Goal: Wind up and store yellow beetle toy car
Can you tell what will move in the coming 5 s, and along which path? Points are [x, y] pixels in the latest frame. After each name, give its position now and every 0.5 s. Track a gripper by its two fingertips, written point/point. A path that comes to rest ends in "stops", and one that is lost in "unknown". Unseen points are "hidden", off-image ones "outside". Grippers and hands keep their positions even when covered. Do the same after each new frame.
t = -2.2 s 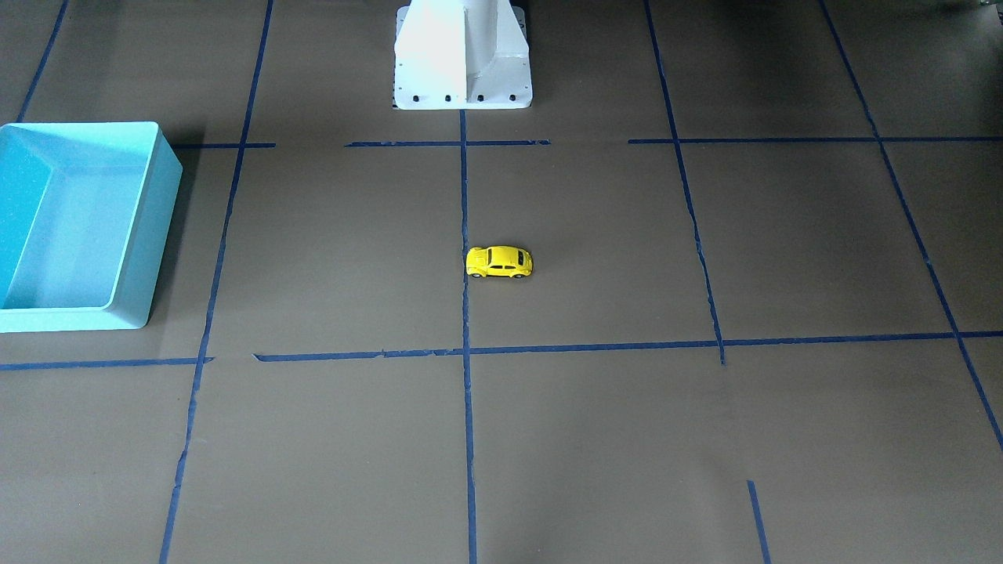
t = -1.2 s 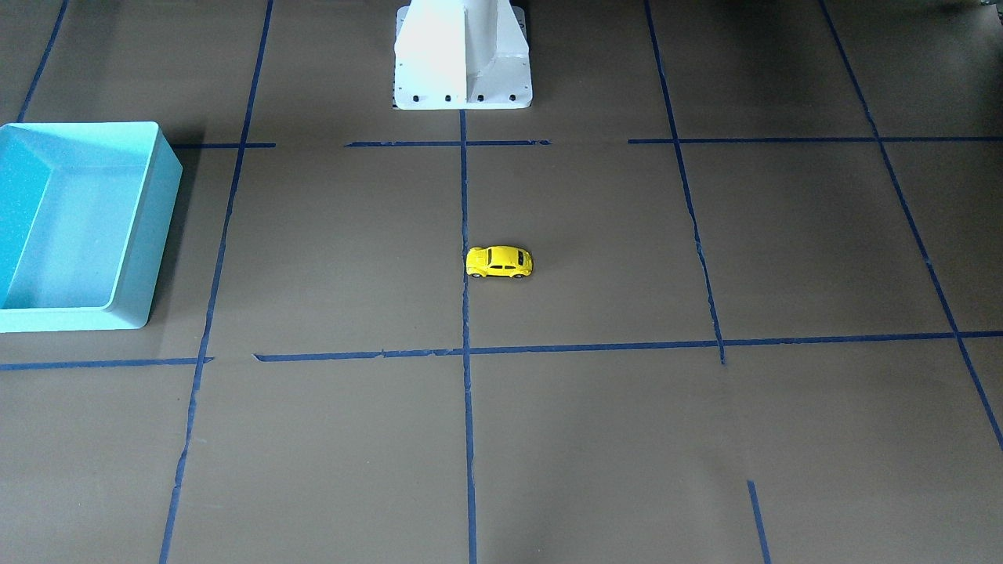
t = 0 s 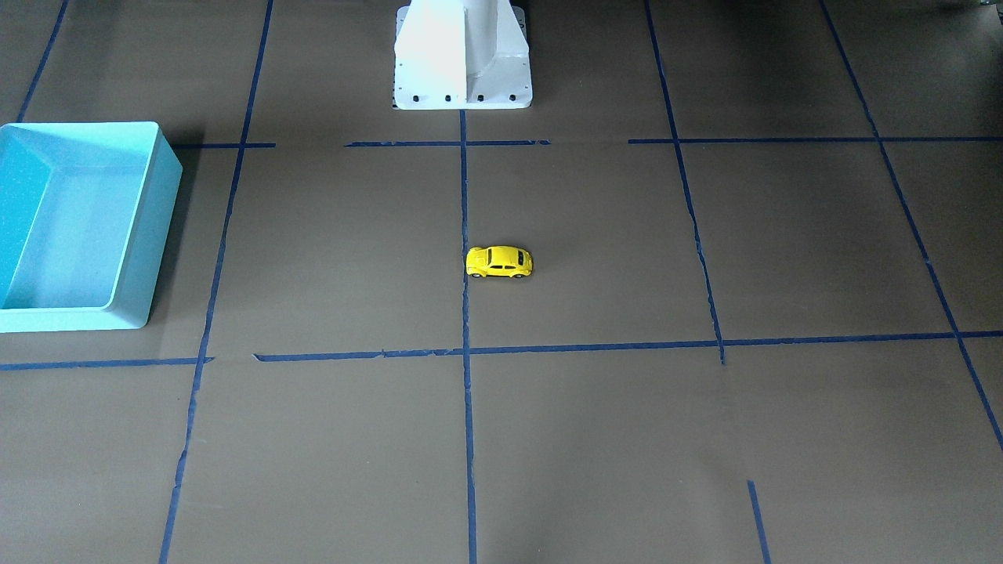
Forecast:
robot's left gripper: outside outside outside/[933, 217] [773, 275]/[729, 230] [669, 284]/[651, 233] [594, 286]/[587, 235] [538, 285]/[534, 234] [520, 278]/[518, 229] [514, 282]/[513, 235] [504, 288]/[504, 241] [504, 287]/[504, 241]

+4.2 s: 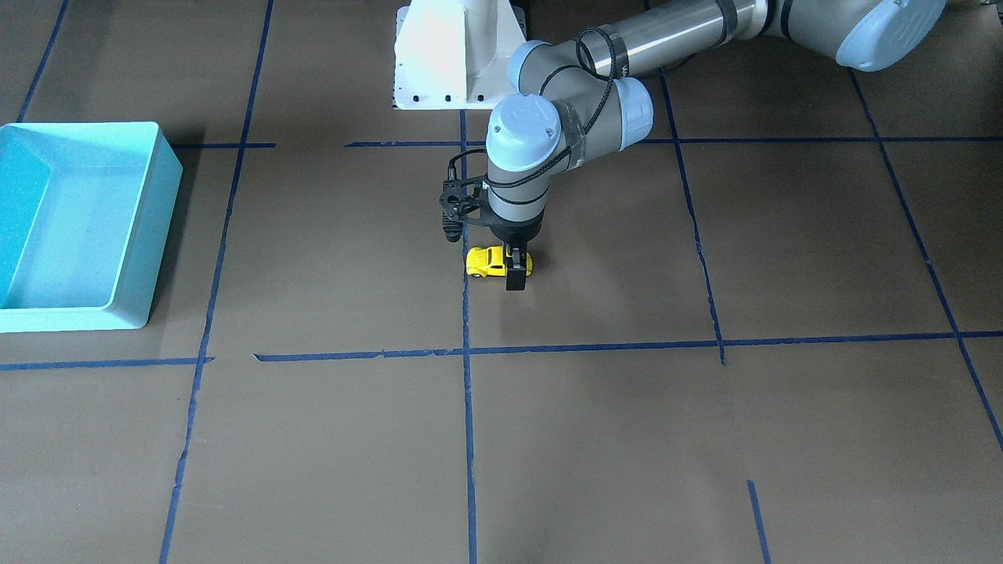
robot's left gripper: [510, 287]/[509, 240] [504, 288]/[504, 241] [503, 287]/[503, 240] [499, 285]/[499, 240] [498, 280]/[498, 246] [501, 271]/[501, 248] [507, 273]/[507, 250] [503, 275]/[503, 252] [496, 277]/[497, 254] [491, 282]/[492, 260] [493, 286]/[493, 264]

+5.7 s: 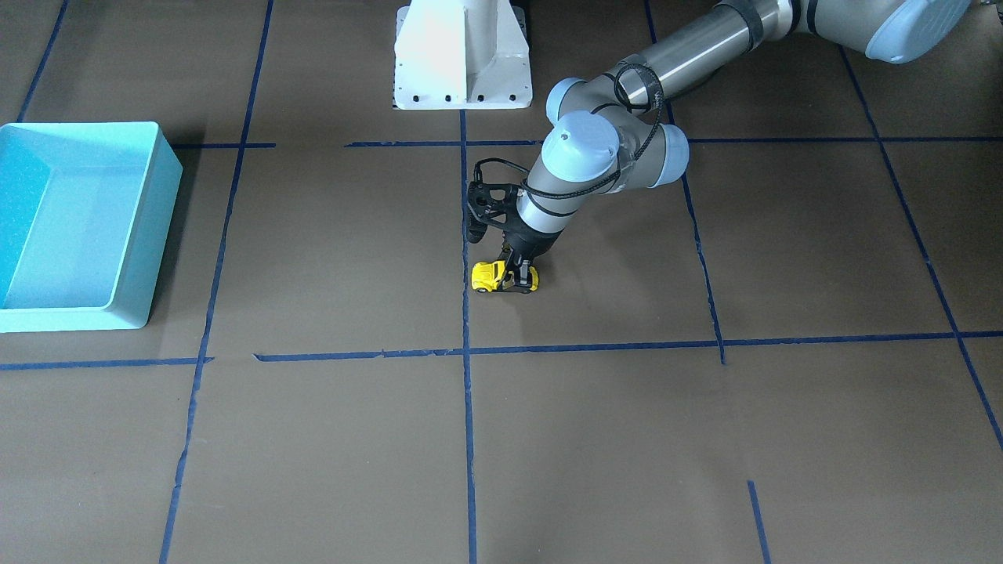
yellow beetle toy car: [505, 277] [525, 274] [546, 271] [476, 269] [358, 268] [272, 268] [258, 268] [244, 268] stops
robot's left gripper: [503, 287]/[503, 265] [528, 282]/[527, 259] [554, 281]/[553, 257] [565, 286]/[562, 241] [571, 283]/[567, 236] [617, 275]/[606, 226] [743, 264]/[709, 215] [927, 270]/[855, 237] outside/[973, 219] outside outside
robot's right gripper: outside outside outside outside outside outside outside outside outside [82, 225]/[19, 261] [158, 225]/[116, 274]

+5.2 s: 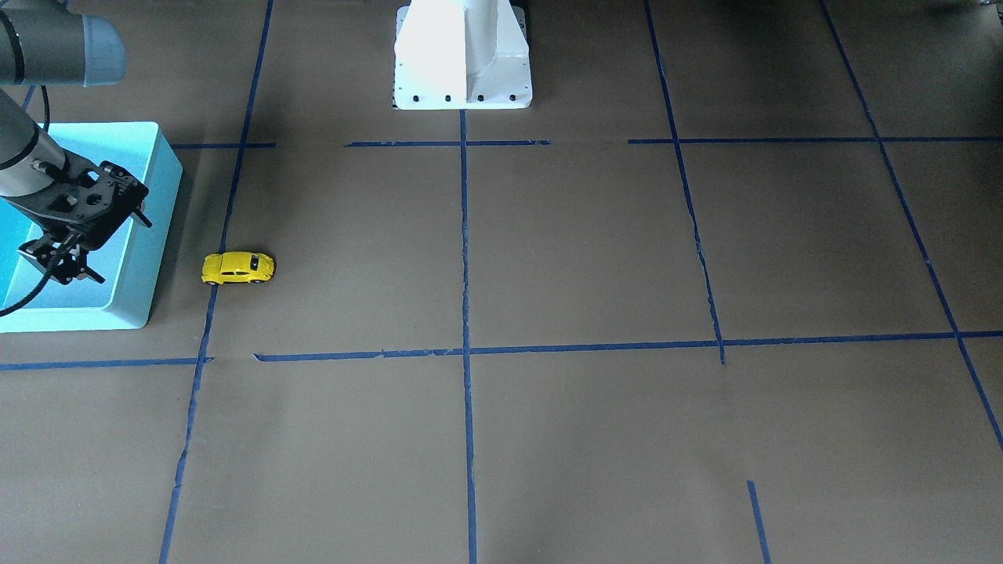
yellow beetle toy car: [238, 268] [238, 268] [238, 268] [238, 268] [238, 268] [238, 268] [225, 261] [204, 249] [183, 237] [140, 234] [95, 232]
robot's right gripper: [169, 235]/[136, 286] [200, 238]/[178, 290] [229, 248]/[213, 300] [249, 250]/[238, 300] [246, 240]/[236, 289] [250, 238]/[242, 287] [254, 241]/[248, 285] [253, 252]/[249, 276] [186, 216]/[176, 242] [99, 178]/[90, 203] [72, 209]/[64, 232]

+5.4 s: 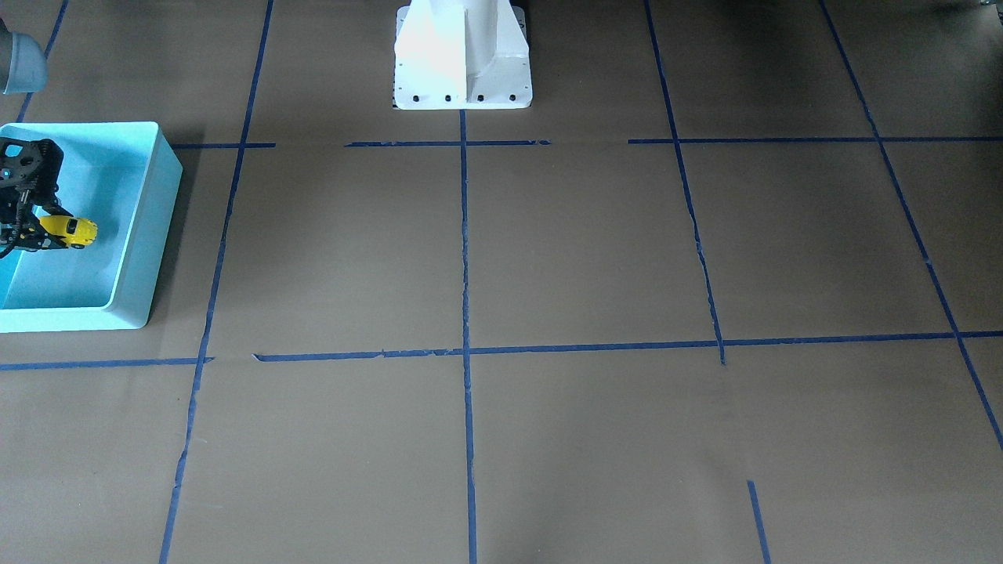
yellow beetle toy car: [63, 230] [71, 231] [80, 231] stops
robot's right gripper: [85, 219]/[78, 242] [99, 217]/[93, 241] [101, 203]/[90, 245] [59, 171]/[36, 221] outside outside outside outside outside outside outside

